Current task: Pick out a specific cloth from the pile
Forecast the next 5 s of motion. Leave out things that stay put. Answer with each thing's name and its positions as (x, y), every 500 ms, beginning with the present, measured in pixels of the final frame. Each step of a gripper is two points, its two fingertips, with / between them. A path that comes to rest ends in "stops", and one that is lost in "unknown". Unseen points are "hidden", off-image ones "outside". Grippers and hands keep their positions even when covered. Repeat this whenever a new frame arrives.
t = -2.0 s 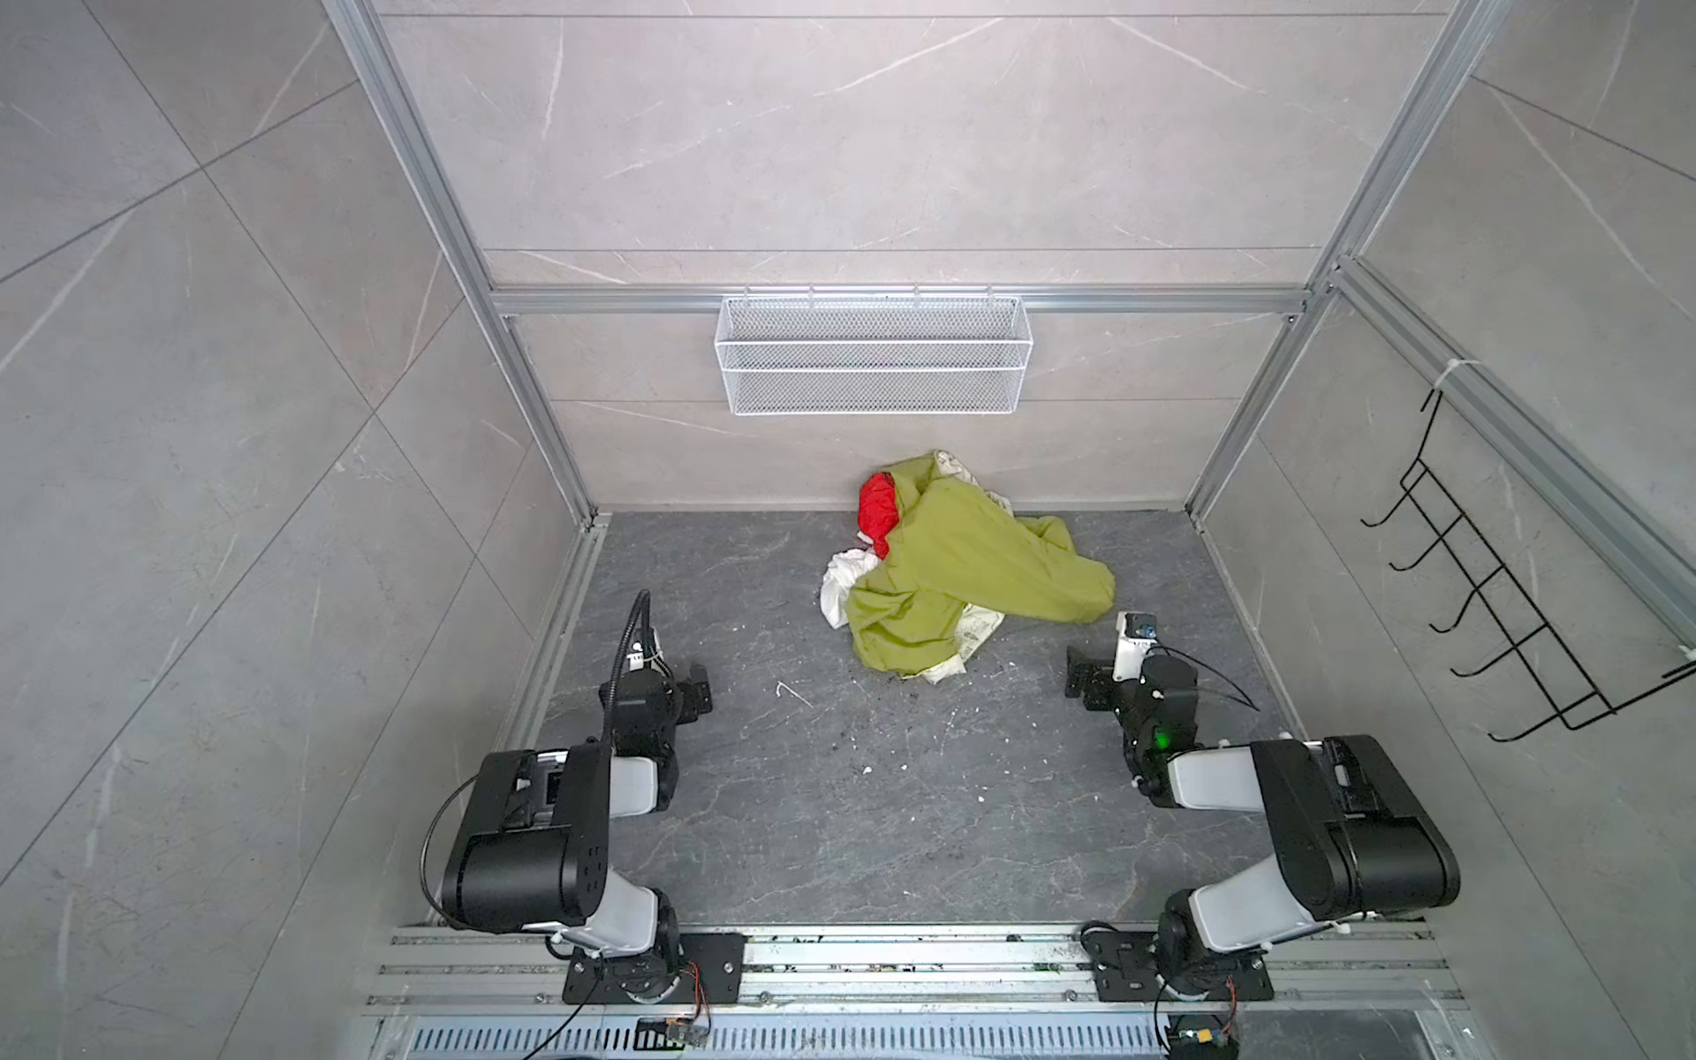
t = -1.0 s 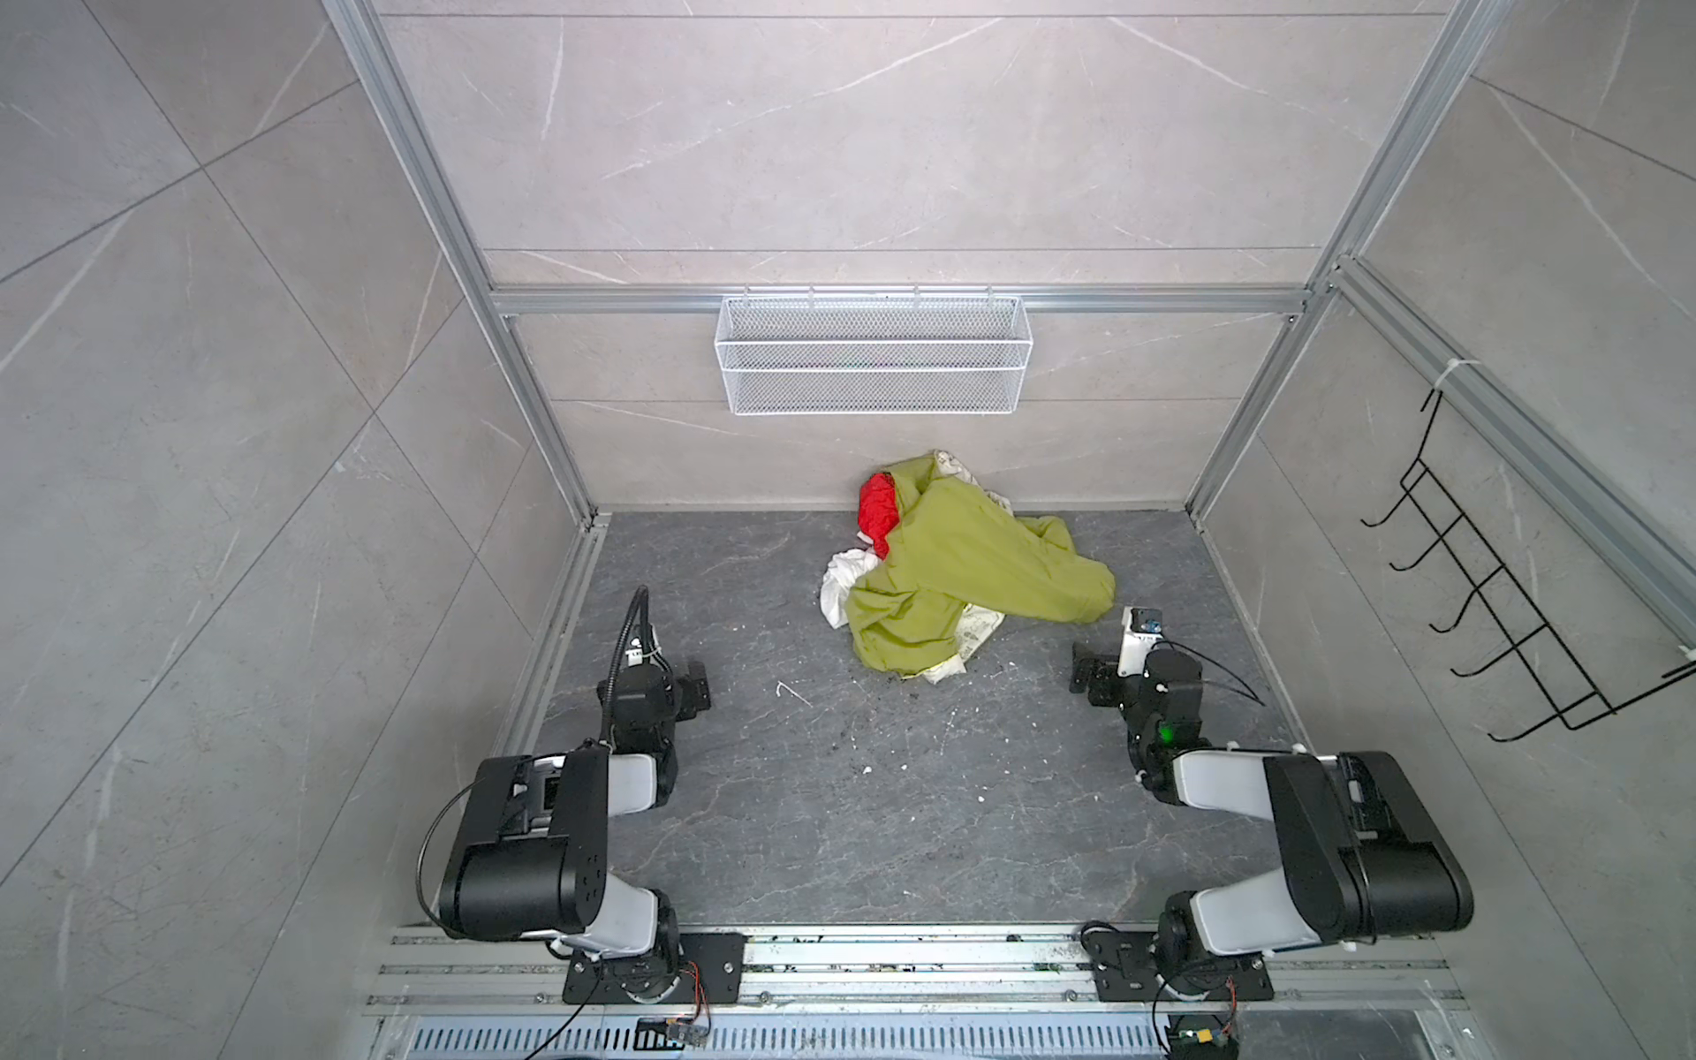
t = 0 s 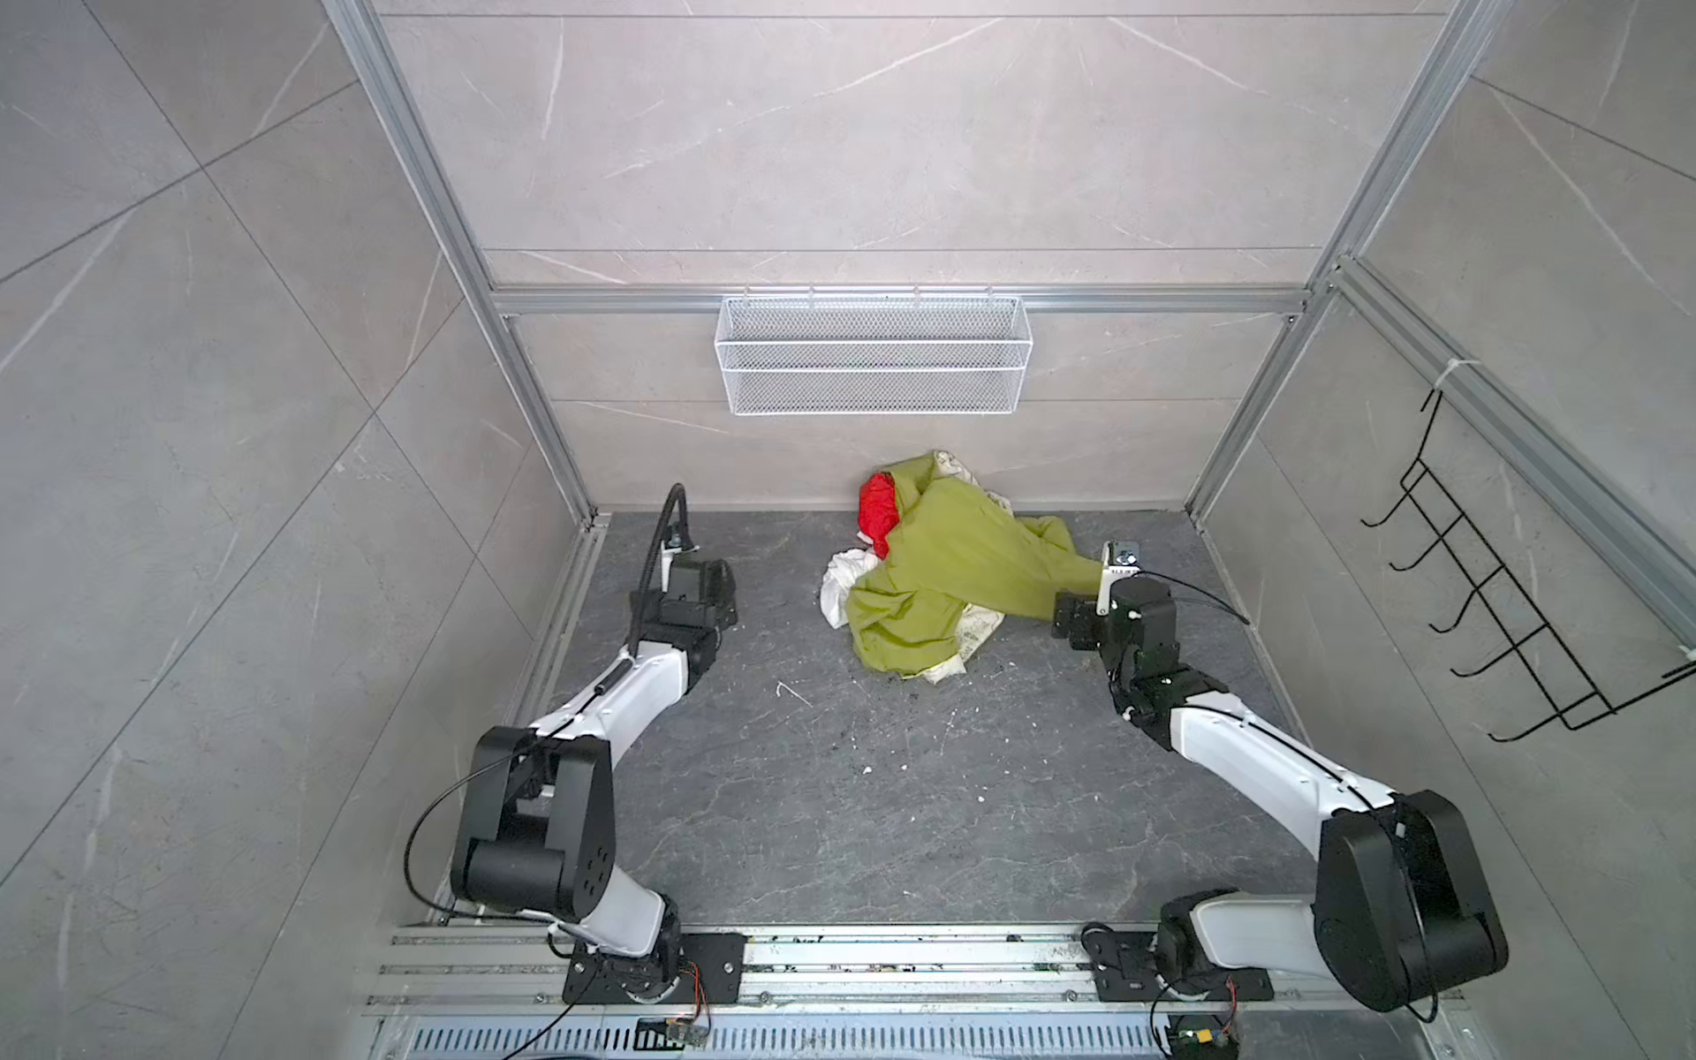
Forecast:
robot's left gripper: (649, 601)/(710, 591) (755, 573)/(806, 567) (808, 546)/(843, 542) (838, 528)/(866, 521) (853, 530)/(875, 520) (860, 527)/(875, 518) (865, 522)/(875, 516) (870, 518)/(875, 515) (876, 540)/(878, 539) (878, 525)/(879, 525) (885, 514)/(886, 514)
robot's right gripper: (1063, 593)/(1134, 595) (1018, 593)/(1078, 593) (1002, 582)/(1059, 581) (991, 565)/(1046, 563) (974, 569)/(1028, 566) (969, 574)/(1022, 571) stops

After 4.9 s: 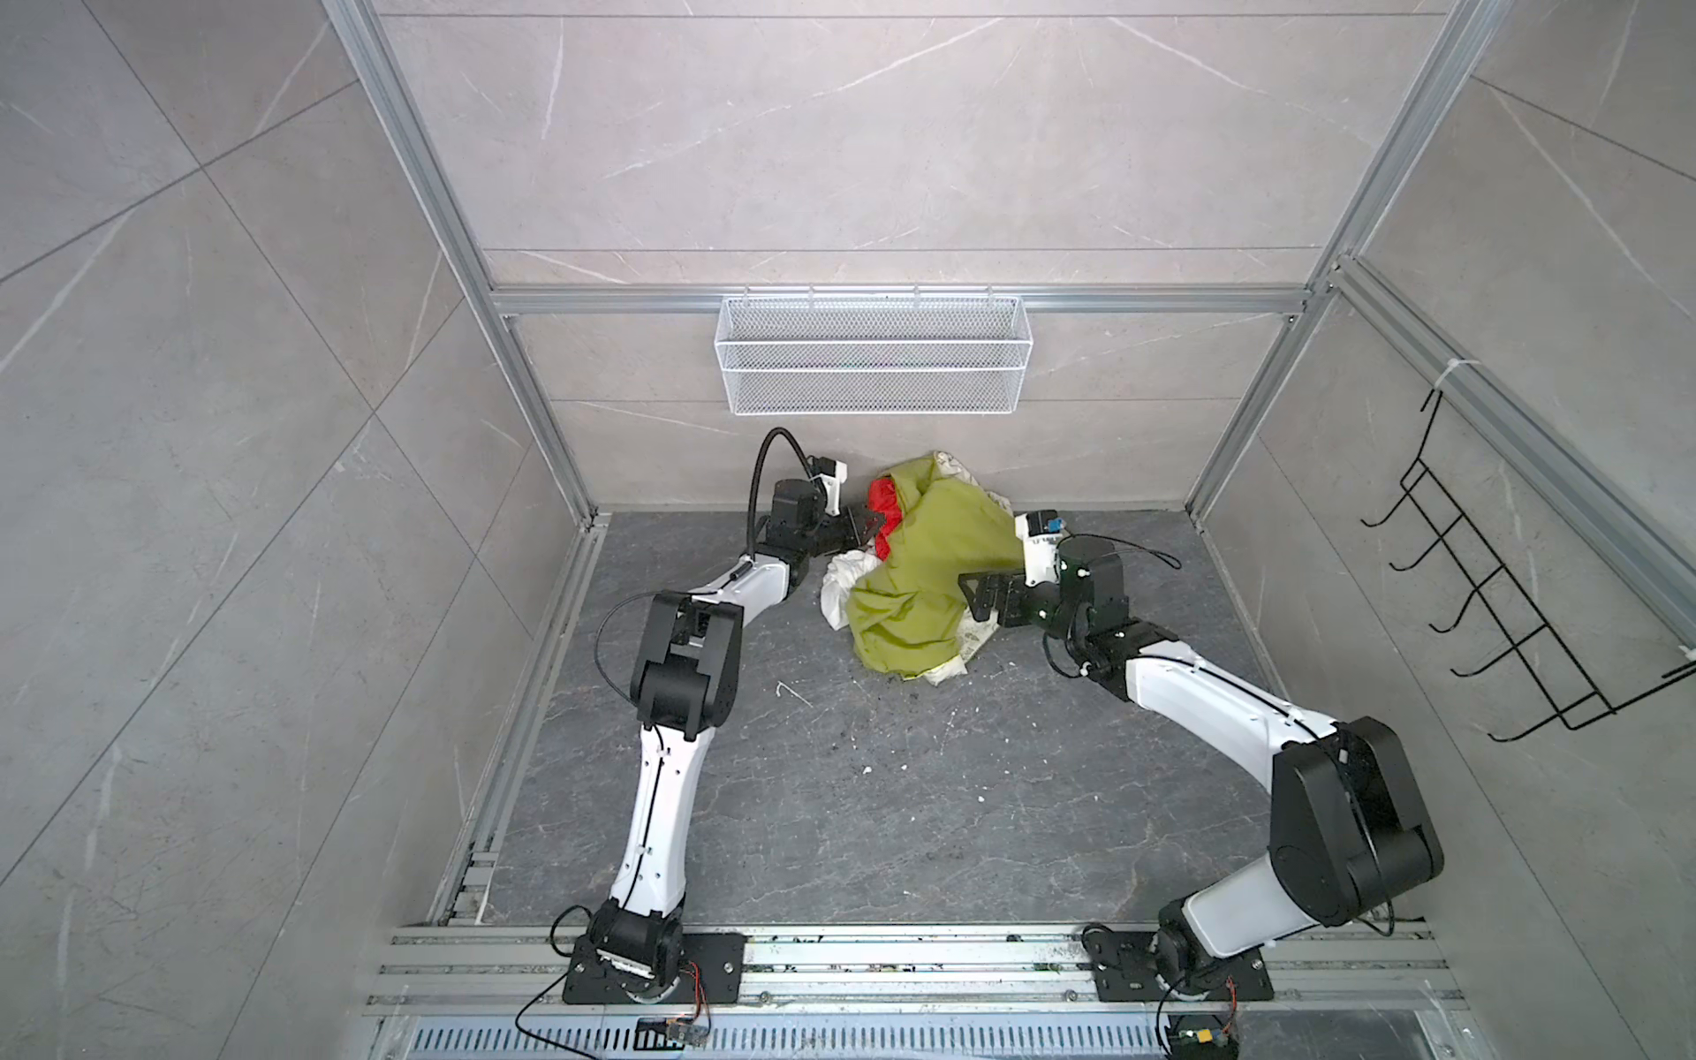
robot's left gripper: (884, 518)/(885, 517) (895, 500)/(896, 500) (898, 490)/(899, 490) (899, 479)/(901, 479) (907, 468)/(908, 468) (912, 454)/(914, 454) (914, 432)/(916, 432) (920, 424)/(922, 424) (923, 411)/(924, 411) (926, 403)/(927, 403) (926, 389)/(928, 390)

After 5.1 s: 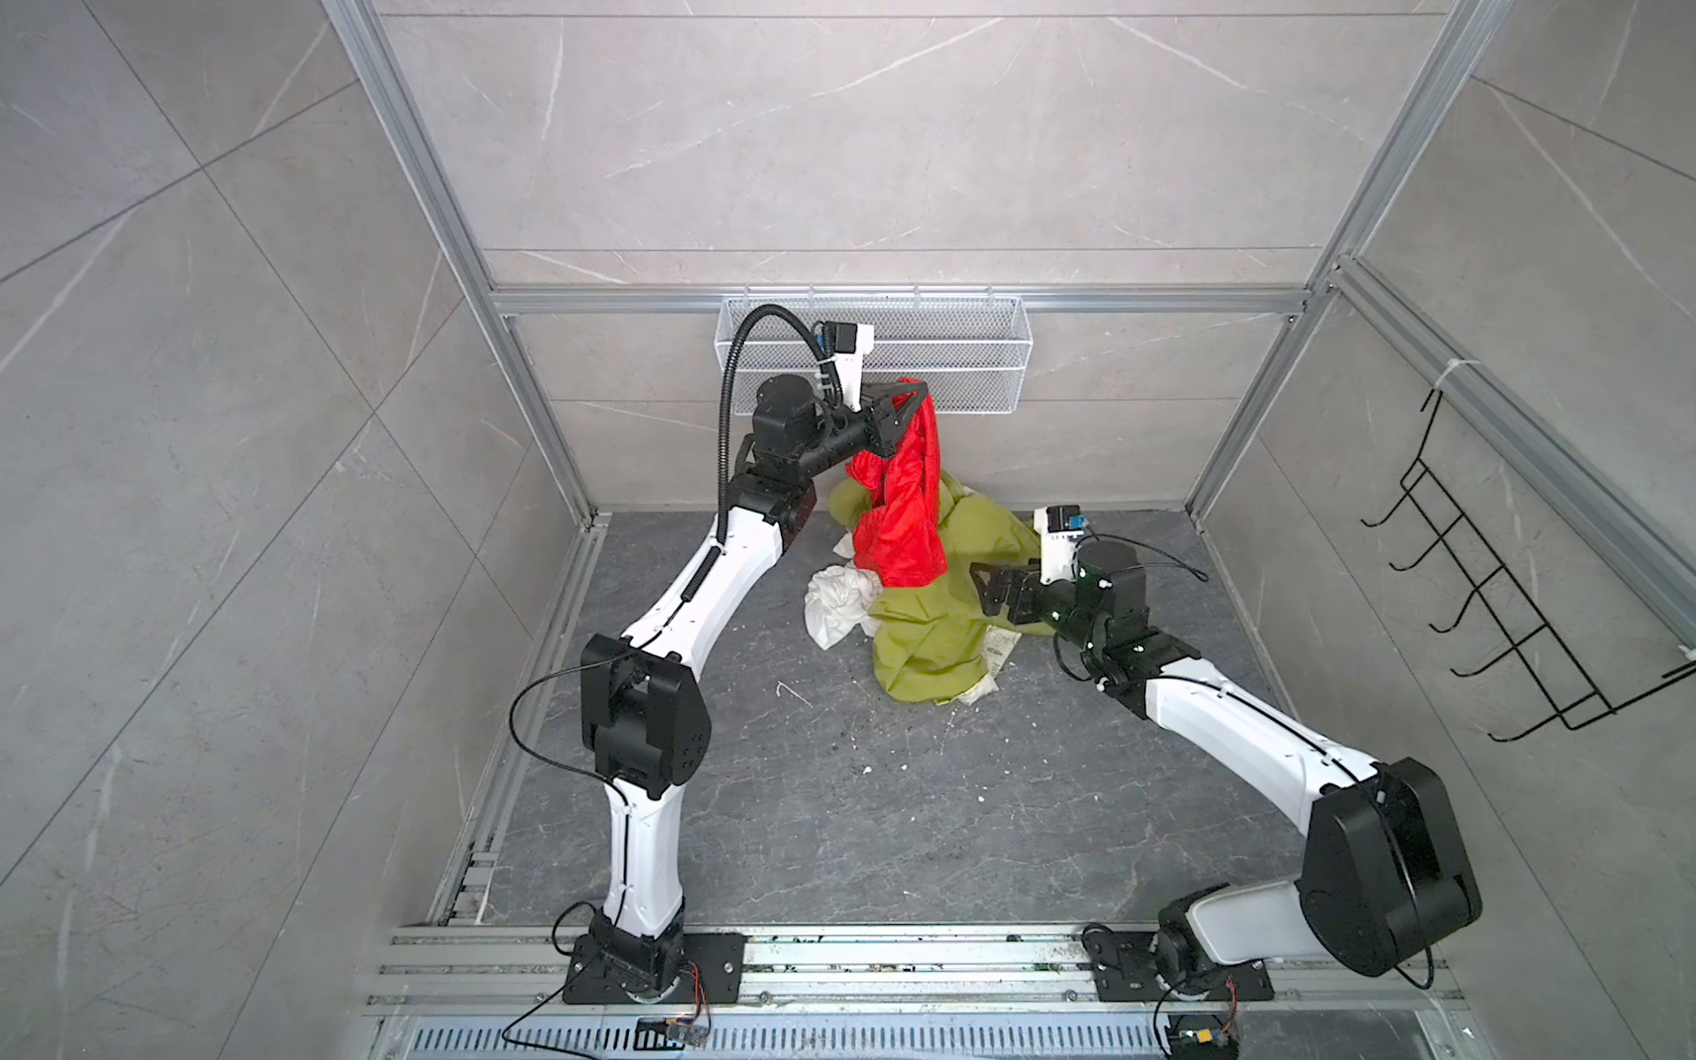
red cloth: (901, 498) (898, 490) (906, 493) (930, 490) (926, 531) (923, 540) (908, 537) (917, 552) (931, 558) (938, 573) (957, 579)
robot's left gripper: (926, 387)/(927, 388) (925, 380)/(926, 380) (929, 363)/(931, 364) (937, 348)/(939, 349) (941, 375)/(943, 376) (953, 390)/(955, 391) (963, 394)/(965, 396) (964, 410)/(966, 411) (952, 420)/(954, 423) (918, 480)/(921, 482) (915, 522)/(921, 527)
robot's right gripper: (972, 567)/(1028, 563) (976, 565)/(1032, 560) (982, 561)/(1039, 555) (984, 572)/(1034, 547) (980, 556)/(1030, 503) (929, 574)/(956, 513) (908, 566)/(932, 527) (920, 561)/(925, 552) (931, 562)/(935, 556) (953, 540)/(959, 535) (963, 523)/(969, 518)

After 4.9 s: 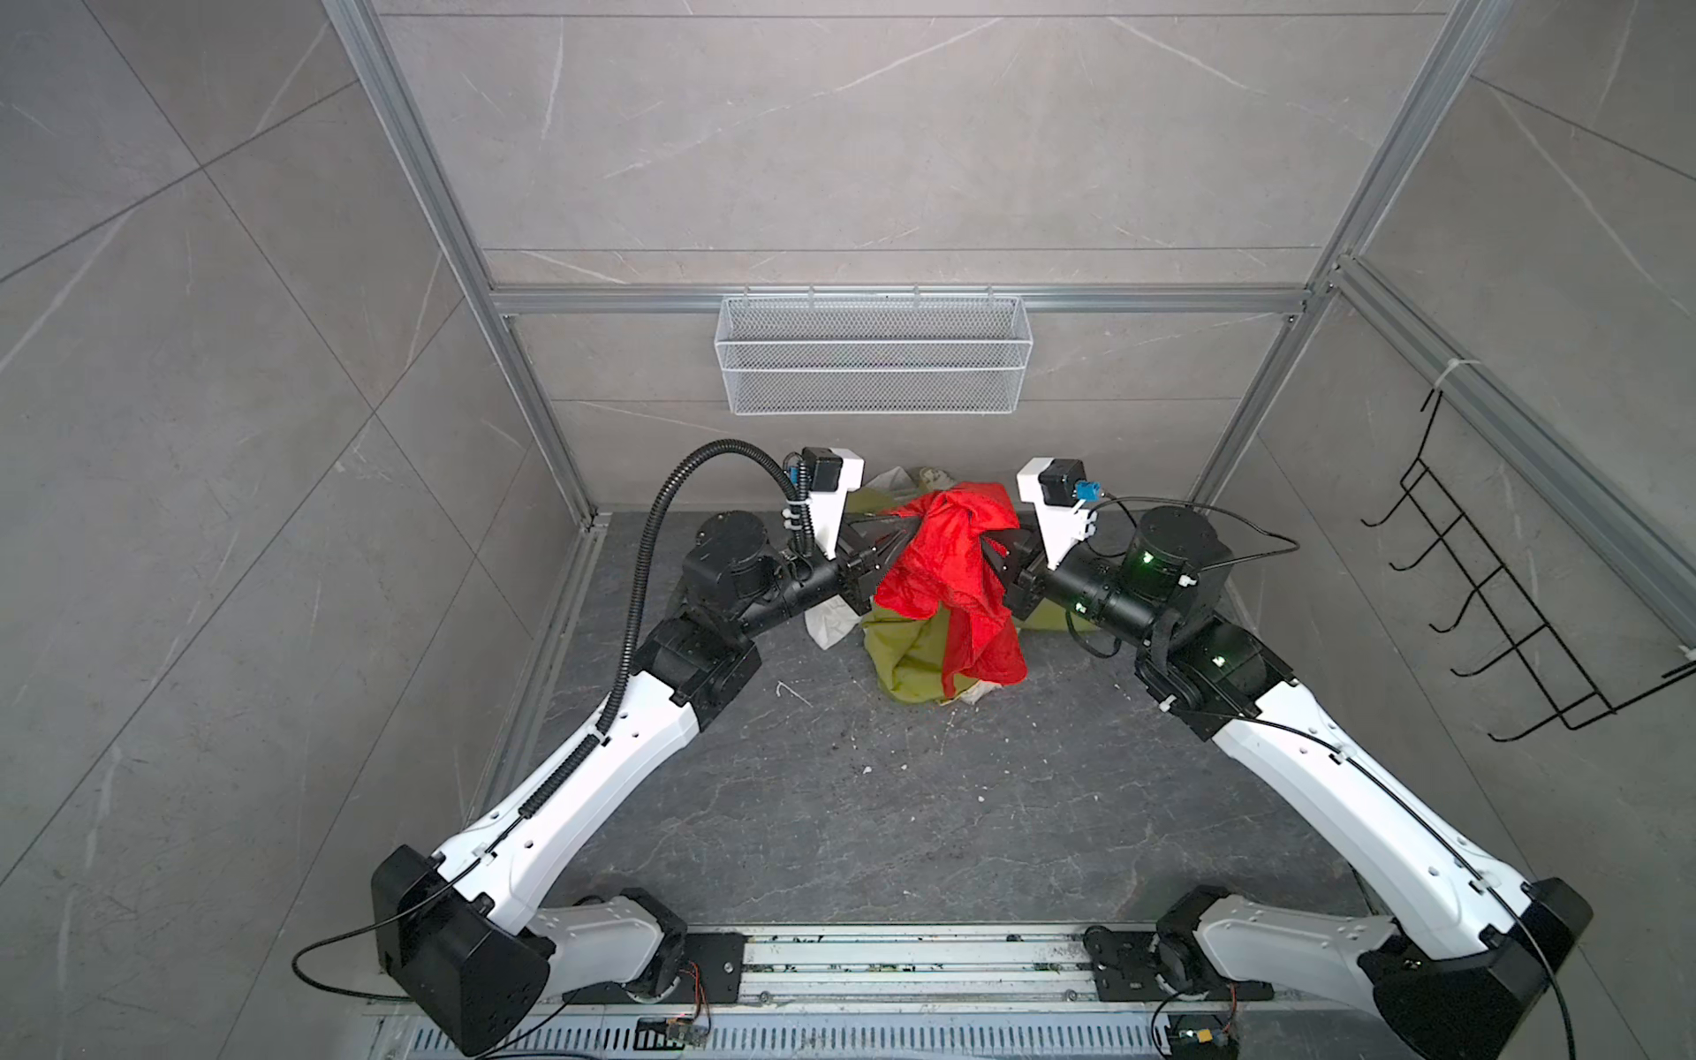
red cloth: (957, 578) (960, 595) (974, 632) (994, 689) (964, 760) (880, 787) (838, 802) (858, 812) (883, 812) stops
robot's left gripper: (917, 522)/(919, 524) (880, 513)/(923, 548) (833, 525)/(886, 569) (786, 532)/(846, 562) (765, 528)/(829, 547) (741, 527)/(807, 539) (737, 526)/(803, 537) (756, 525)/(821, 536) (759, 524)/(825, 534) (771, 597)/(837, 602) (764, 633)/(828, 632)
robot's right gripper: (963, 524)/(968, 519) (965, 536)/(971, 530) (992, 562)/(997, 556) (1013, 626)/(1017, 618) (986, 703)/(988, 694) (867, 744)/(868, 735) (825, 766)/(827, 759) (850, 786)/(852, 779) (895, 785)/(898, 779) (899, 797)/(901, 791) (888, 809)/(891, 803)

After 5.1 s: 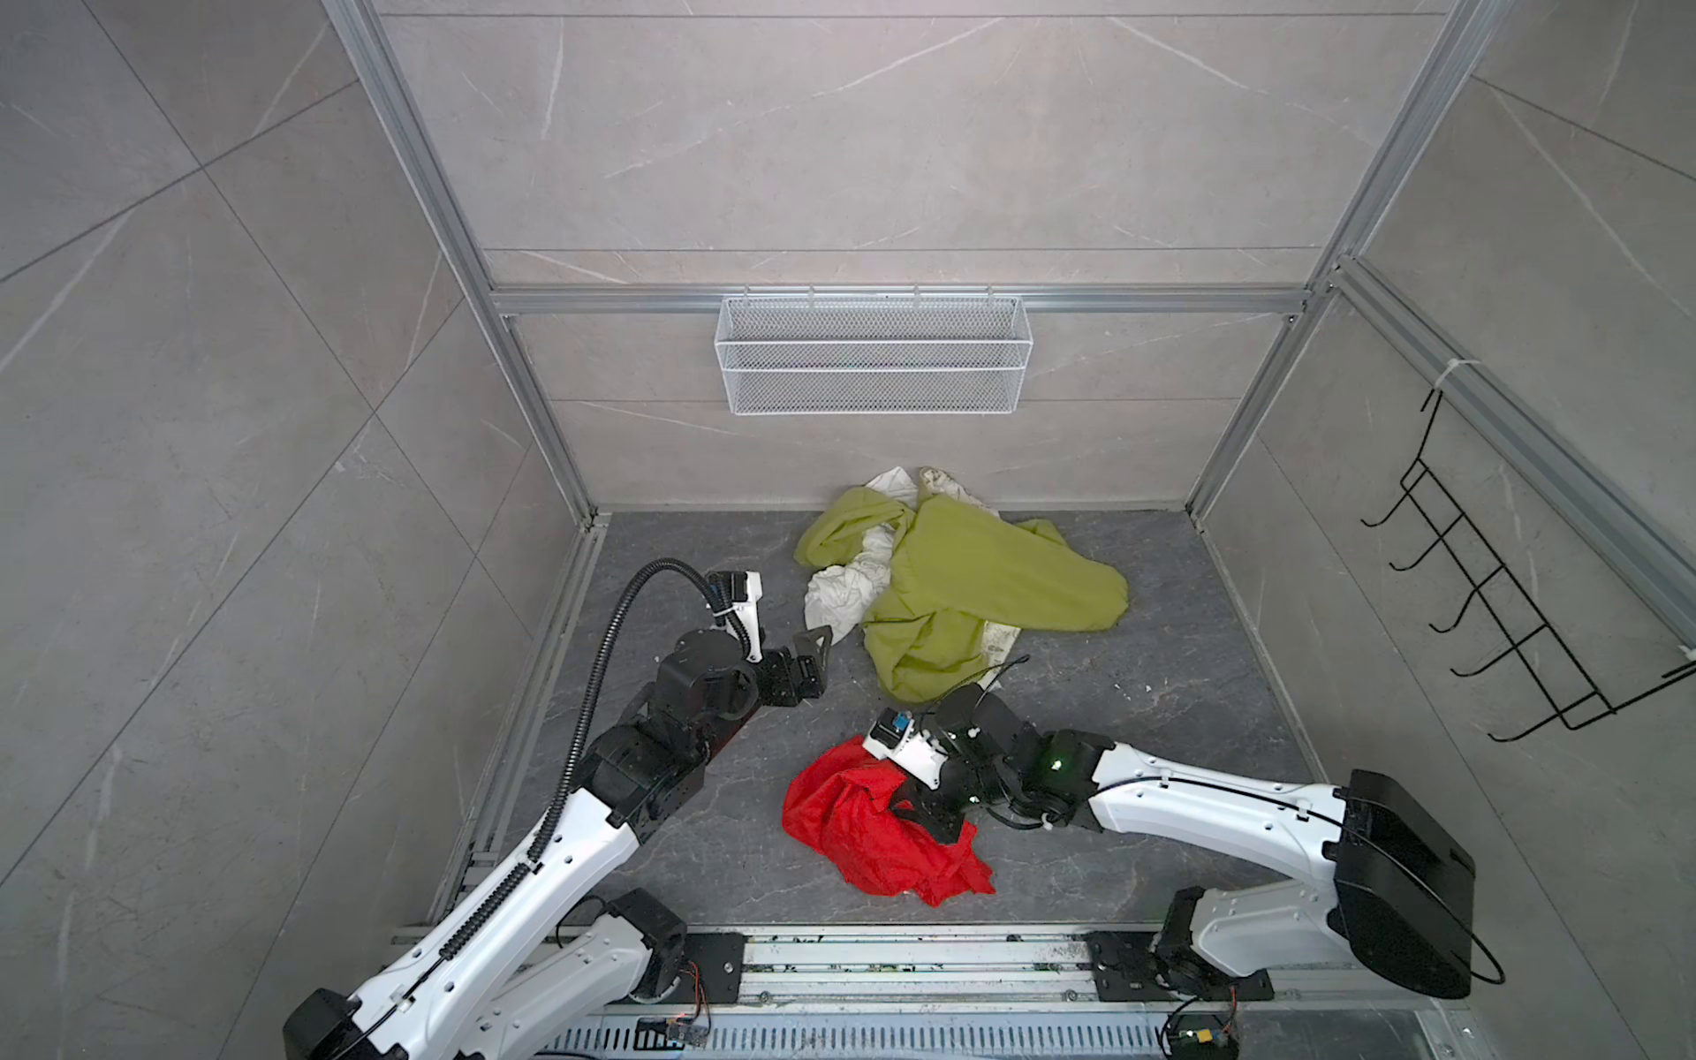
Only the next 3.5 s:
robot's left gripper: (764, 633)/(829, 632) (765, 632)/(830, 632) (765, 630)/(830, 631) (767, 631)/(832, 632) (769, 629)/(834, 631) (768, 628)/(832, 630) (689, 656)/(760, 655) (642, 695)/(703, 689)
robot's right gripper: (883, 809)/(886, 803) (867, 831)/(870, 825) (857, 841)/(860, 831) (851, 849)/(858, 829) (856, 816)/(865, 797) (847, 806)/(866, 764) (933, 705)/(987, 662) (1071, 673)/(1139, 666)

